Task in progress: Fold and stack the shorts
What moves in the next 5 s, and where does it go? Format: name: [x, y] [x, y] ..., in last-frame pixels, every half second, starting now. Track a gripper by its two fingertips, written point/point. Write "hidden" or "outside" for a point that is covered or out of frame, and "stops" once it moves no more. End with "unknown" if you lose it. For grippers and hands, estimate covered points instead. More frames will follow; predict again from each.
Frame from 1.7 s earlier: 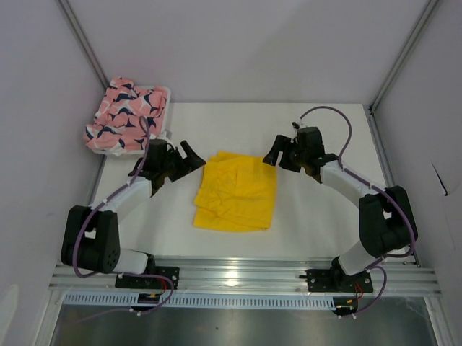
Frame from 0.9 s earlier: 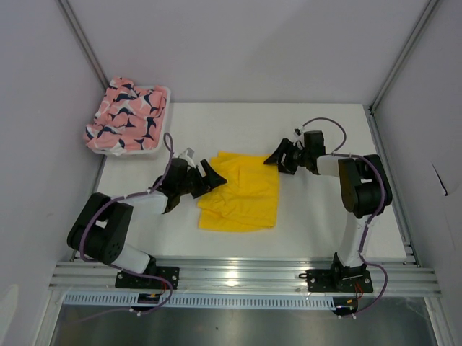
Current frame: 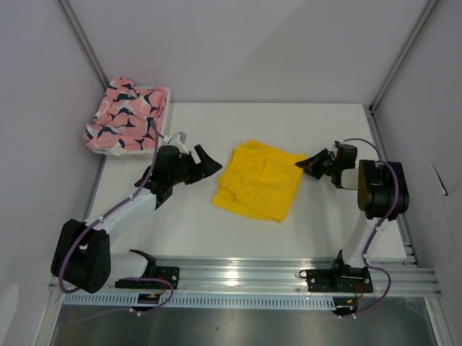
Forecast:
yellow shorts: [259, 180] [294, 168] [309, 162] [310, 162] [310, 161] [316, 153] [324, 143] [331, 133] [334, 128] stops
robot's left gripper: [204, 173]/[221, 166] [203, 177]/[220, 170] [203, 181]/[219, 174] [202, 182]/[219, 176] [202, 183]/[218, 176] [202, 184]/[219, 178] [203, 184]/[219, 177] [203, 185]/[220, 178] [204, 188]/[222, 182] [197, 183]/[215, 176] [175, 188]/[195, 180]
robot's right gripper: [297, 164]/[297, 164] [342, 164]/[346, 183] [338, 175]/[345, 196] [311, 176]/[318, 196] [314, 180]/[315, 186] [332, 181]/[332, 181] [329, 187]/[329, 187] [330, 160]/[330, 160] [333, 137]/[331, 148] [337, 139]/[339, 161] [297, 163]/[312, 177]

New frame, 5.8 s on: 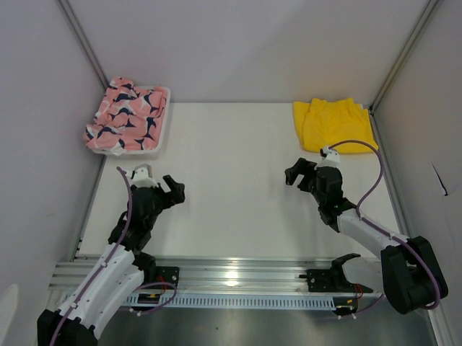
pink shark-print shorts: [128, 119] [128, 119] [128, 119] [128, 119] [128, 119] [128, 119] [128, 119] [126, 120] [169, 133] [212, 119] [246, 102]
robot's left gripper: [160, 190]/[182, 185] [160, 192]/[182, 186] [160, 191]/[182, 185] [154, 187]/[175, 175] [108, 143]/[123, 121] [100, 143]/[110, 120] [107, 141]/[110, 136] [110, 116]/[110, 116] [125, 73]/[125, 73] [216, 125]/[216, 125] [234, 70]/[234, 70]

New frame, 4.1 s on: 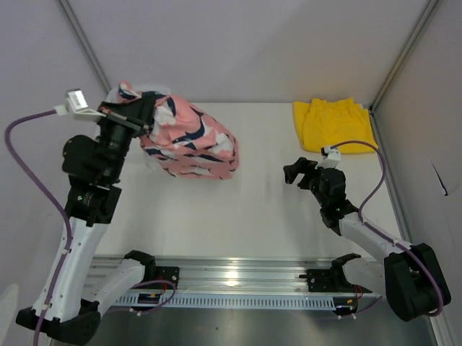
pink shark-print shorts: [187, 138] [223, 111] [248, 127] [254, 183] [254, 184] [253, 184] [251, 186] [247, 189] stops
robot's left gripper: [156, 94]/[156, 94] [225, 114]/[225, 114] [217, 114]/[218, 113] [200, 191]/[227, 195] [175, 184]/[199, 179] [188, 183]/[197, 180] [204, 178]/[204, 178] [192, 182]/[193, 181] [181, 185]/[203, 183] [181, 197]/[202, 195] [193, 200]/[199, 200]
robot's right gripper: [285, 167]/[306, 170] [287, 167]/[308, 171] [287, 166]/[308, 170] [286, 168]/[307, 171] [281, 167]/[301, 171] [280, 168]/[301, 171] [280, 168]/[300, 171] [280, 167]/[300, 170] [276, 168]/[296, 170] [257, 146]/[269, 147] [257, 151]/[264, 151]

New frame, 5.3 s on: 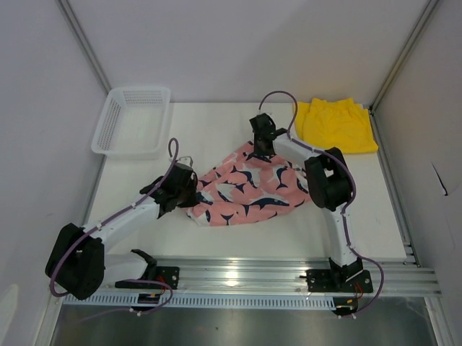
pink shark-print shorts: [249, 190] [246, 190] [242, 190] [244, 190] [246, 190] [247, 190] [248, 190] [252, 184] [255, 177] [252, 178] [250, 180]
robot's left gripper: [197, 200]/[197, 200] [196, 199]/[196, 199] [194, 206]/[195, 206] [194, 210]/[195, 210] [193, 212]/[195, 212] [193, 212]/[195, 212] [193, 212]/[195, 212] [193, 208]/[195, 208] [189, 202]/[193, 201] stops
robot's right gripper: [262, 153]/[262, 153] [277, 149]/[277, 149] [280, 208]/[281, 208] [270, 197]/[282, 197] [266, 198]/[276, 199] [273, 188]/[282, 190] [273, 188]/[274, 188] [280, 149]/[280, 149] [290, 139]/[290, 139] [278, 165]/[278, 165] [273, 167]/[282, 172]

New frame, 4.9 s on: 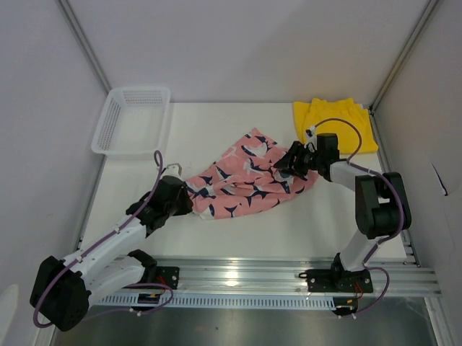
pink shark-print shorts: [250, 180] [250, 180] [250, 180] [250, 180] [252, 179] [256, 178] [256, 178] [256, 178] [251, 177] [245, 175] [242, 174]
robot's left gripper: [188, 203]/[191, 203] [188, 204]/[191, 203] [188, 204]/[191, 203] [188, 204]/[191, 203] [186, 203]/[192, 202] [173, 199]/[190, 194] [186, 200]/[198, 197] [202, 202]/[203, 202] [193, 166]/[193, 166] [192, 188]/[192, 188] [175, 204]/[196, 201]
robot's right gripper: [274, 166]/[281, 170] [276, 170]/[287, 174] [273, 167]/[280, 168] [275, 174]/[281, 174] [282, 168]/[282, 168] [302, 168]/[302, 168] [303, 167]/[303, 167] [303, 166]/[303, 166] [303, 166]/[303, 166] [307, 162]/[307, 162] [318, 173]/[318, 173]

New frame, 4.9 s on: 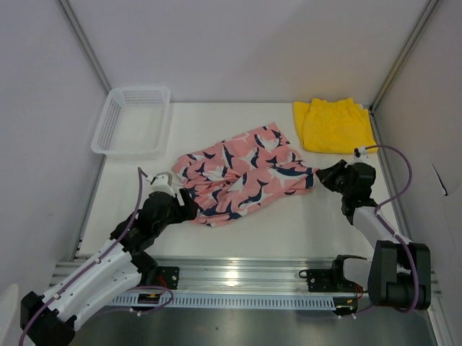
pink shark-print shorts: [242, 174] [242, 174] [242, 174] [242, 174] [242, 174] [242, 174] [242, 174] [240, 173] [237, 170] [217, 153] [221, 161]
robot's left gripper: [177, 207]/[197, 205] [182, 209]/[201, 206] [187, 221]/[203, 216] [192, 225]/[203, 217] [189, 231]/[198, 217] [188, 231]/[194, 219] [193, 224]/[195, 219] [182, 191]/[182, 191] [166, 156]/[166, 156] [134, 112]/[134, 112] [124, 99]/[124, 99]
robot's right gripper: [317, 171]/[317, 171] [318, 173]/[318, 173] [318, 174]/[318, 174] [317, 174]/[317, 174] [317, 174]/[317, 174] [317, 174]/[317, 174] [317, 174]/[317, 174] [313, 175]/[313, 175] [301, 174]/[301, 174] [316, 134]/[316, 134] [321, 130]/[321, 130]

